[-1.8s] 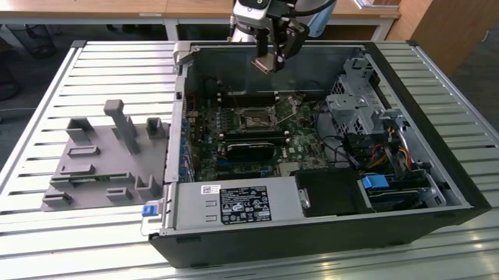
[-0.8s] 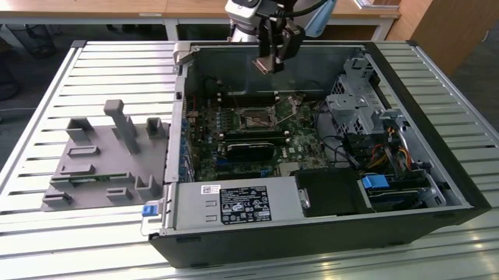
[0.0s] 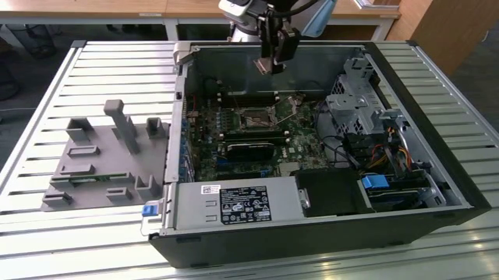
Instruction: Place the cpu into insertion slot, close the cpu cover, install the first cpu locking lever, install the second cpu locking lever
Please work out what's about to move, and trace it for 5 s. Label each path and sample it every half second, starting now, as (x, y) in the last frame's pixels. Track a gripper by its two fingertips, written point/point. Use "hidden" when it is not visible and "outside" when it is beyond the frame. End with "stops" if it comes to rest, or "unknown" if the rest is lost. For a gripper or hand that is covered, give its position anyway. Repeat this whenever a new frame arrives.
silver CPU chip: (270, 65) (270, 67) (269, 68) (269, 71) (268, 74) (267, 77) (267, 79) (266, 82) (266, 84) stops
gripper: (275, 81)/(267, 66) (274, 82)/(268, 67) (273, 84)/(268, 69) (271, 87)/(266, 72) (271, 90)/(266, 75) (270, 94)/(266, 79) (270, 96)/(265, 81) (270, 97)/(265, 83) (269, 99)/(265, 85) stops

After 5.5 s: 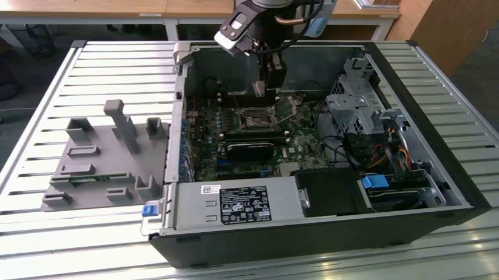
silver CPU chip: (265, 88) (265, 89) (265, 90) (265, 90) (265, 91) (264, 92) (264, 93) (264, 94) (264, 95) stops

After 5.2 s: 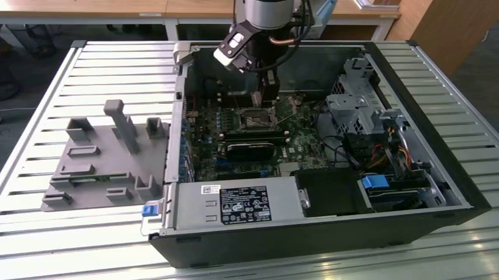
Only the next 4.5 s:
silver CPU chip: (263, 99) (263, 101) (262, 104) (262, 106) (262, 108) (261, 110) (261, 111) stops
gripper: (265, 113)/(263, 99) (265, 115)/(262, 101) (264, 118)/(262, 104) (264, 120)/(262, 106) (263, 122)/(261, 108) (263, 123)/(260, 109) (261, 123)/(259, 110) (260, 125)/(258, 112) stops

